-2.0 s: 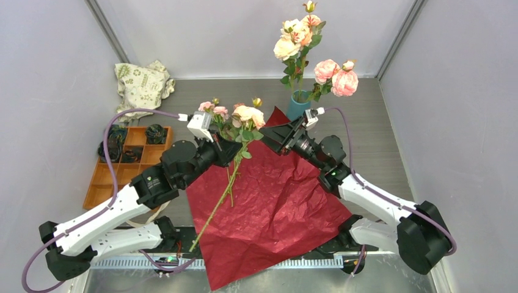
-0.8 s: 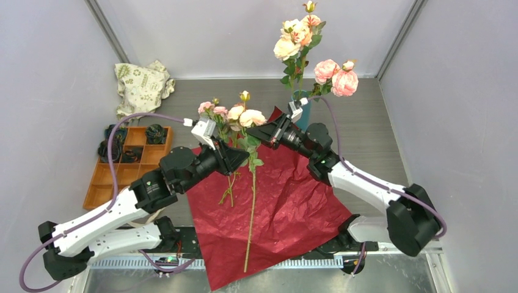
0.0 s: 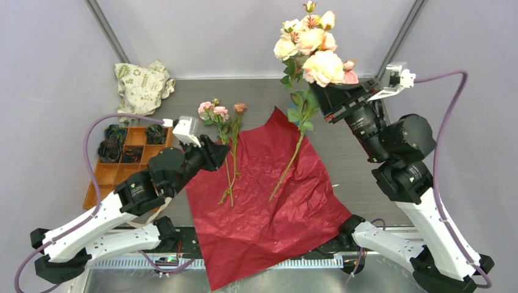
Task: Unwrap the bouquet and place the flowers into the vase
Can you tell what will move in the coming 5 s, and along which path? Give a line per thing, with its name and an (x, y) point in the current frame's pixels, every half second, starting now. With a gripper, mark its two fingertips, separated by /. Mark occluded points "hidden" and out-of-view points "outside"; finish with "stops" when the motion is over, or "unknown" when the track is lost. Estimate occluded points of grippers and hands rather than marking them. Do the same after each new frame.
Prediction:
peach rose stem: (309, 85) (310, 45) (312, 33) (304, 32) (306, 40) (307, 51) (312, 55) stops
robot's left gripper: (222, 144)/(229, 145) (222, 143)/(229, 145) (218, 144)/(225, 145) (218, 145)/(226, 146) (218, 147)/(227, 148) (221, 148)/(232, 150) (215, 147)/(236, 147) (214, 136)/(240, 133) (211, 123)/(233, 115) (215, 141)/(230, 134) (221, 131)/(227, 128)
robot's right gripper: (309, 78)/(309, 78) (308, 36)/(309, 36) (317, 0)/(318, 0) (303, 5)/(304, 5) (303, 34)/(304, 34) (297, 54)/(305, 54) (306, 54)/(331, 55) (329, 68)/(354, 68) (296, 117)/(311, 116) (299, 122)/(314, 121) (293, 125)/(309, 125)

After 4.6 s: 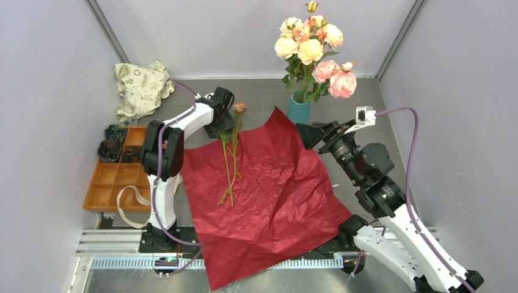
pink rose stem: (222, 138) (221, 130) (221, 122) (223, 118) (237, 132) (243, 137) (247, 140) (254, 146) (261, 141) (300, 102) (342, 44)
robot's left gripper: (216, 136)/(229, 130) (221, 130)/(226, 127) (222, 127)/(223, 127) (223, 107)/(223, 107) (246, 141)/(246, 141) (247, 142)/(247, 142) (252, 146)/(252, 147) (259, 155)/(260, 155) (257, 155)/(258, 160) (225, 137)/(236, 143) (214, 139)/(228, 141)
robot's right gripper: (296, 123)/(311, 122) (293, 126)/(308, 125) (291, 129)/(307, 129) (278, 132)/(292, 132) (270, 131)/(281, 131) (263, 136)/(271, 135) (248, 139)/(257, 134) (246, 130)/(252, 127) (253, 124)/(255, 123) (293, 88)/(296, 87) (328, 29)/(333, 27)

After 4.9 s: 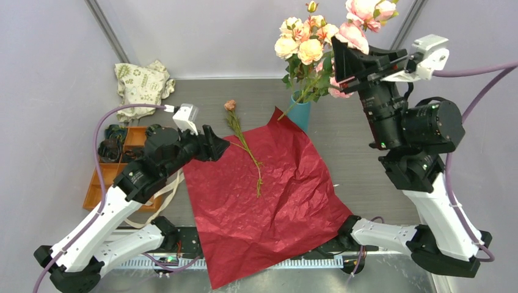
pink rose stem: (344, 45) (330, 43) (316, 42) (311, 50) (310, 60) (308, 71) stops
rust-brown rose stem: (244, 142) (244, 142) (244, 142) (244, 142) (244, 142) (244, 142) (244, 142) (244, 142) (244, 140) (237, 135) (232, 121)
robot's left gripper: (214, 139)/(229, 142) (213, 139)/(228, 142) (213, 139)/(228, 142) (212, 140)/(227, 143) (217, 142)/(234, 144) (225, 147)/(243, 147) (240, 150)/(251, 148) (246, 151)/(252, 149) (247, 150)/(249, 149) (238, 153)/(238, 153) (226, 136)/(226, 136)
robot's right gripper: (329, 35)/(334, 33) (294, 20)/(299, 18) (301, 23)/(306, 22) (306, 39)/(310, 39) (294, 52)/(317, 51) (310, 47)/(339, 48) (359, 79)/(380, 76) (351, 105)/(369, 103) (355, 108)/(373, 106) (333, 110)/(349, 107) (278, 124)/(288, 124)

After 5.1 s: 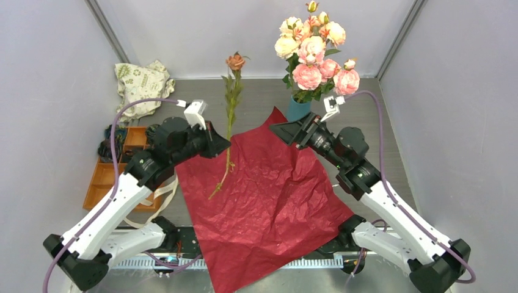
rust-brown rose stem: (231, 116) (250, 126) (265, 122) (278, 114) (291, 105) (276, 82) (260, 58) (276, 47) (291, 43) (296, 47) (298, 48)
robot's left gripper: (229, 142)/(230, 142) (246, 160)/(246, 161) (251, 172)/(251, 173) (251, 171)/(252, 172) (230, 146)/(238, 148) (217, 144)/(225, 145) stops
robot's right gripper: (270, 126)/(279, 127) (252, 139)/(262, 138) (243, 133)/(251, 131) (245, 133)/(245, 133) (273, 106)/(273, 105) (277, 63)/(278, 62) (257, 48)/(258, 48) (276, 28)/(276, 28) (289, 42)/(289, 42) (294, 51)/(294, 50) (298, 50)/(298, 50)

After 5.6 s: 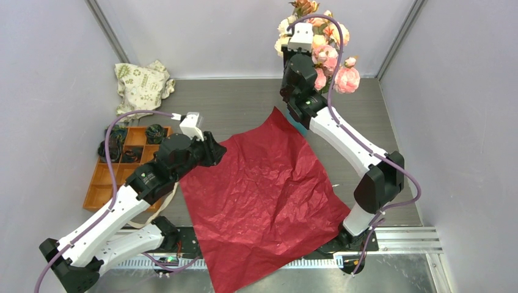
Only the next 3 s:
pink rose stem: (316, 74) (316, 76) (321, 75) (328, 73) stops
robot's right gripper: (302, 45)/(303, 45) (303, 49)/(304, 49) (301, 53)/(307, 53) (289, 77)/(308, 76) (294, 65)/(321, 66) (324, 56)/(356, 63) (378, 85)/(405, 98)

